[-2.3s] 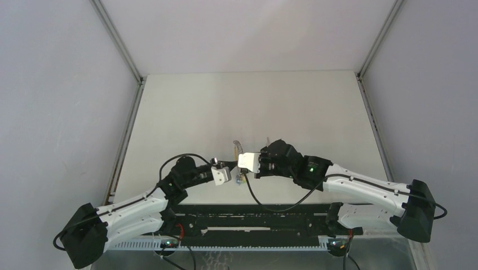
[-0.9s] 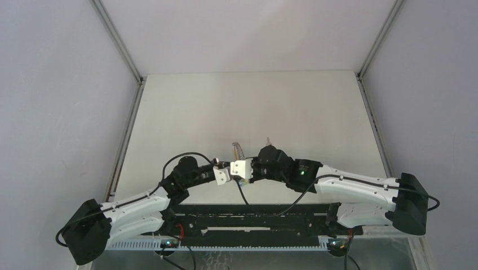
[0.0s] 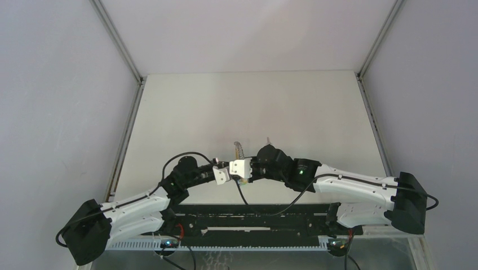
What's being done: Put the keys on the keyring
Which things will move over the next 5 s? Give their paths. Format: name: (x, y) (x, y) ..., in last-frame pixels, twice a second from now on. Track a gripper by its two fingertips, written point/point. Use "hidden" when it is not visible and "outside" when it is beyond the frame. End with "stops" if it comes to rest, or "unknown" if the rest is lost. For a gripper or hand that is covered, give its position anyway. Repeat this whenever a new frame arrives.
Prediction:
robot's right gripper: (247, 163)/(247, 162) (246, 164)/(246, 163) (245, 163)/(245, 163) (245, 163)/(245, 162) (245, 163)/(245, 163) (245, 166)/(245, 165) (244, 169)/(244, 169) (244, 170)/(244, 168) (244, 172)/(243, 165) (253, 166)/(255, 160) (249, 156)/(250, 151)

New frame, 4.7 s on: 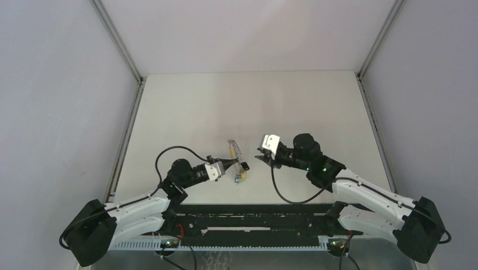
robot's right gripper: (255, 157)/(256, 150) (247, 160)/(248, 155) (244, 160)/(244, 156) (244, 162)/(244, 159) (245, 162)/(245, 160) (246, 162)/(246, 158) (245, 162)/(245, 158) (244, 163)/(244, 161) (245, 161)/(245, 161) (247, 160)/(247, 160) (245, 164)/(245, 163)

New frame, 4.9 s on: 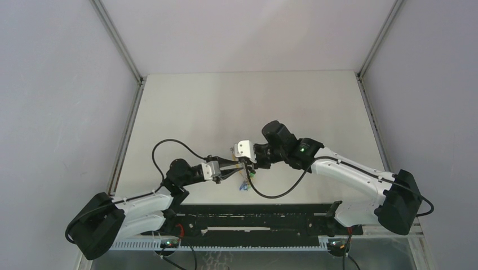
black-headed key: (251, 170) (250, 171) (249, 170) (248, 167) (246, 164) (246, 163) (246, 162) (246, 162) (245, 164) stops
robot's left gripper: (242, 163)/(243, 167) (244, 163)/(244, 165) (244, 165)/(244, 166) (244, 164)/(244, 164) (242, 159)/(242, 159) (241, 157)/(241, 157) (241, 157)/(241, 157) stops
robot's right gripper: (245, 164)/(245, 163) (245, 164)/(245, 163) (243, 165)/(243, 164) (246, 163)/(246, 159) (247, 152)/(250, 147) (242, 156)/(245, 153) (243, 156)/(245, 155) (244, 156)/(245, 155) (244, 156)/(244, 156) (243, 158)/(243, 157) (251, 157)/(252, 154)

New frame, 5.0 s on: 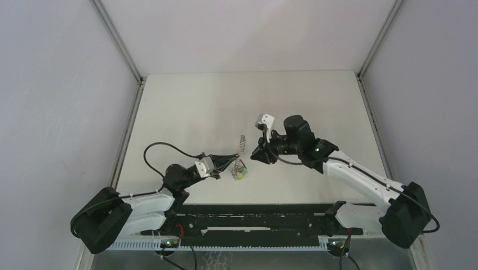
large keyring with coloured keys: (240, 160) (240, 161) (240, 162) (239, 164) (239, 164) (240, 165) (241, 165) (242, 166) (246, 165) (249, 164) (247, 168)
robot's left gripper: (238, 155)/(238, 155) (239, 157)/(239, 157) (239, 158)/(239, 158) (240, 159)/(240, 159) (240, 160)/(240, 160) (240, 161)/(240, 161) (241, 161)/(241, 161) (241, 159)/(241, 161) (243, 158)/(244, 161) (246, 161)/(247, 164) (247, 164)/(247, 164)
robot's right gripper: (251, 157)/(252, 154) (245, 157)/(245, 154) (242, 159)/(242, 156) (242, 160)/(242, 156) (242, 161)/(241, 158) (242, 163)/(241, 161) (241, 163)/(241, 162) (245, 159)/(245, 159) (248, 160)/(248, 159) (249, 162)/(249, 161) (248, 164)/(248, 164)

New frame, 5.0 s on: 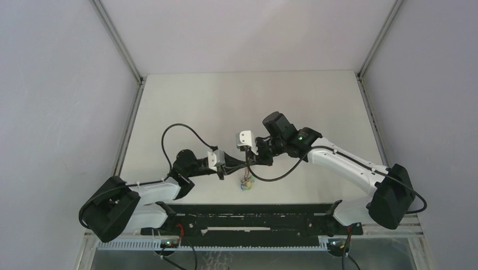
large keyring with coloured keys: (247, 169) (247, 165) (246, 163) (244, 162) (242, 161) (241, 160) (243, 161) (243, 161) (244, 161) (245, 161) (250, 160)
robot's right gripper: (248, 164)/(248, 164) (249, 161)/(249, 157) (250, 162)/(250, 158) (247, 157)/(248, 153) (247, 156)/(247, 155) (246, 159)/(246, 159) (248, 155)/(249, 152) (245, 156)/(245, 153) (244, 158)/(243, 155) (245, 159)/(245, 158) (251, 156)/(251, 155)

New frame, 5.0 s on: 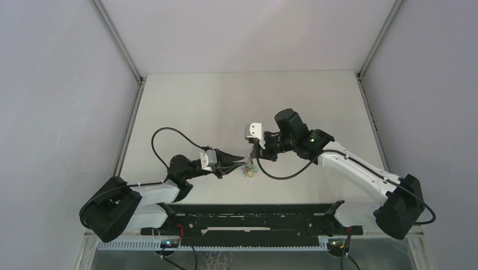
large keyring with coloured keys: (250, 160) (246, 164) (244, 168) (244, 166) (244, 163) (243, 159) stops
robot's left gripper: (244, 158)/(245, 161) (245, 160)/(245, 163) (245, 160)/(246, 163) (246, 161)/(247, 162) (247, 161)/(247, 161) (243, 153)/(243, 153) stops
robot's right gripper: (251, 156)/(251, 156) (250, 160)/(250, 160) (248, 162)/(248, 161) (248, 163)/(248, 162) (249, 161)/(249, 160) (252, 159)/(252, 155) (248, 155)/(248, 151) (246, 152)/(246, 152) (246, 154)/(246, 154) (246, 155)/(246, 153) (254, 149)/(258, 139)

